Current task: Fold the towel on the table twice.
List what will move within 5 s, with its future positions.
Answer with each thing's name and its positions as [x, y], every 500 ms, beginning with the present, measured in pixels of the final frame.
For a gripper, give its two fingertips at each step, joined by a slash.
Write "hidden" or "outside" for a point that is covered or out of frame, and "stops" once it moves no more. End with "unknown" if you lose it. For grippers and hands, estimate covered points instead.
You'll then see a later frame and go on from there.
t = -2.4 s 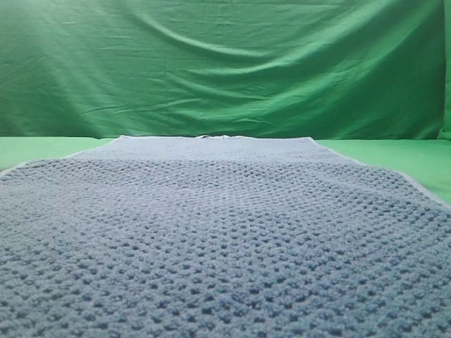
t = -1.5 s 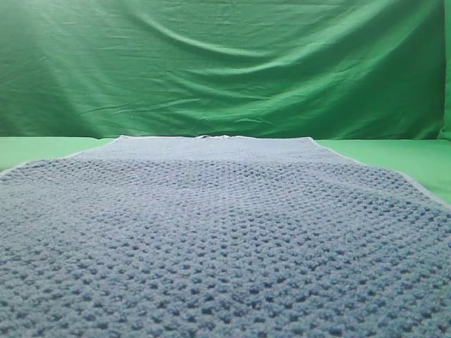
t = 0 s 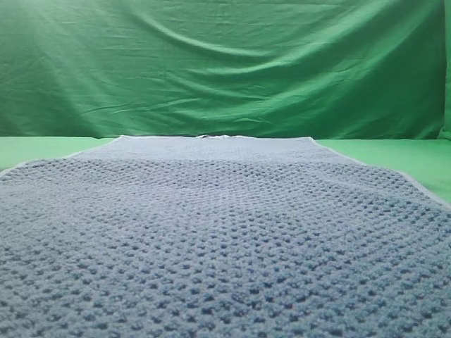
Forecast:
left gripper: outside outside outside outside outside [21, 81]/[37, 77] [35, 105]/[66, 100] [22, 139]/[90, 131] [28, 155]/[93, 150] [38, 161]/[86, 159] [51, 157]/[72, 157]
right gripper: outside outside outside outside outside [395, 65]/[415, 68] [348, 113]/[402, 116] [326, 152]/[396, 154] [325, 160]/[390, 162] [331, 163]/[370, 164] [333, 156]/[347, 157]

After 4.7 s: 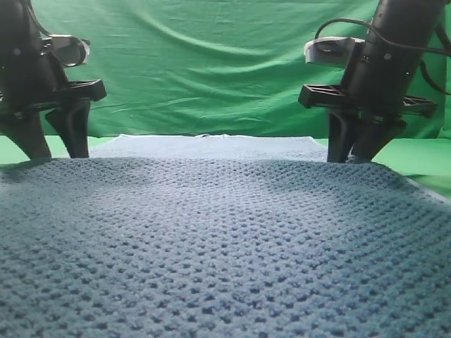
blue textured towel: [225, 238] [226, 232] [228, 175] [231, 118] [232, 75] [230, 77] [231, 79] [239, 79] [234, 79] [229, 81] [228, 84]
left gripper: [44, 161]/[80, 159] [56, 155]/[66, 155] outside outside outside outside outside outside outside outside outside
right gripper: [335, 164]/[357, 163] [331, 151]/[339, 153] outside outside outside outside outside outside outside outside outside

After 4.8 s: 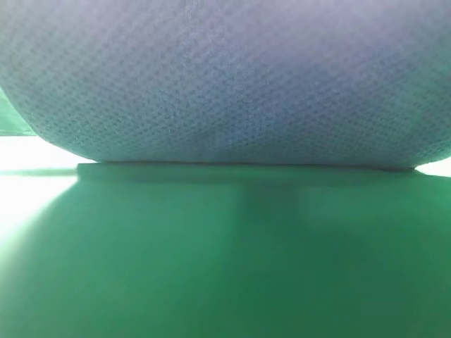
blue textured towel: [228, 82] [226, 88] [225, 104] [229, 125] [233, 145] [233, 155] [234, 165] stops
left gripper: outside outside outside outside [88, 98]/[96, 94] [85, 65]/[96, 59] [82, 32]/[96, 24] outside outside outside outside
right gripper: outside outside outside outside [373, 74]/[382, 77] [376, 41]/[401, 44] [379, 8]/[420, 11] outside outside outside outside

